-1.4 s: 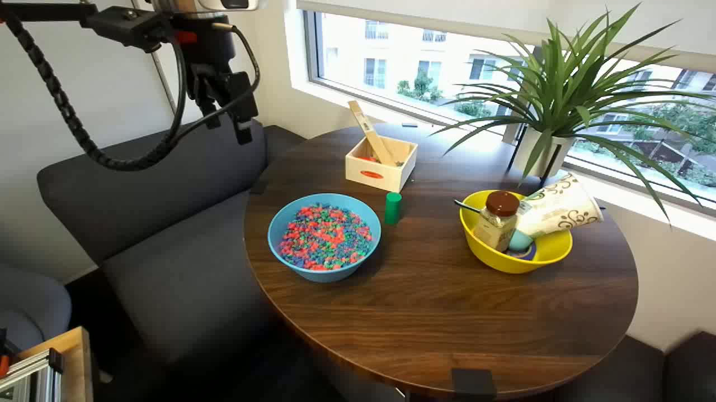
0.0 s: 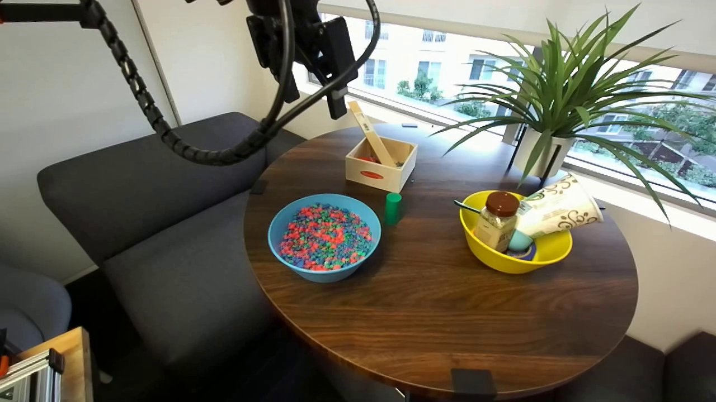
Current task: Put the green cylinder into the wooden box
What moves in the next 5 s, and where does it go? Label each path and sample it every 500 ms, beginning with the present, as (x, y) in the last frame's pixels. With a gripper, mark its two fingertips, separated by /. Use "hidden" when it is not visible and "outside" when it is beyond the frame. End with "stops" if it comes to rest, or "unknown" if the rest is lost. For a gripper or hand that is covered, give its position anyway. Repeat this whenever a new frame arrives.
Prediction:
green cylinder: (393, 209) (393, 209) (393, 209) (393, 209) (393, 209) (393, 210) (392, 206) (375, 174) (371, 155) (369, 144) (364, 149)
black robot gripper: (291, 100)/(338, 117) (327, 123)/(373, 141) (351, 158)/(395, 179) (360, 181)/(401, 201) (370, 188)/(403, 204) (380, 194)/(405, 207) (386, 196)/(405, 205) (369, 165)/(385, 171) (365, 148)/(380, 152) (363, 138)/(377, 141) (357, 144)/(373, 146)

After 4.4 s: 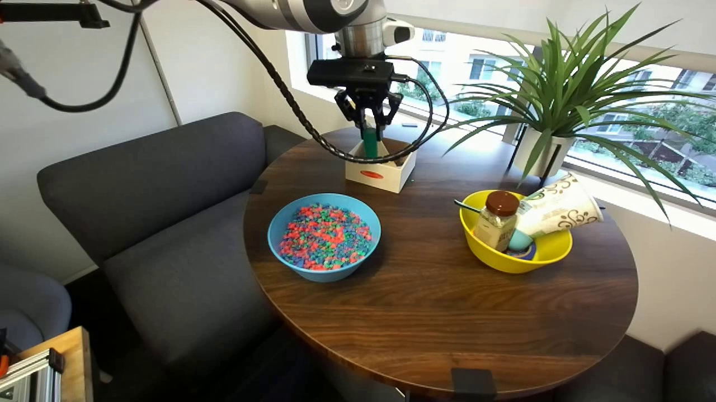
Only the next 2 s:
black robot gripper: (364, 137)/(378, 140) (358, 143)/(374, 145) (352, 142)/(372, 145) (348, 117)/(382, 122) (360, 69)/(405, 70)

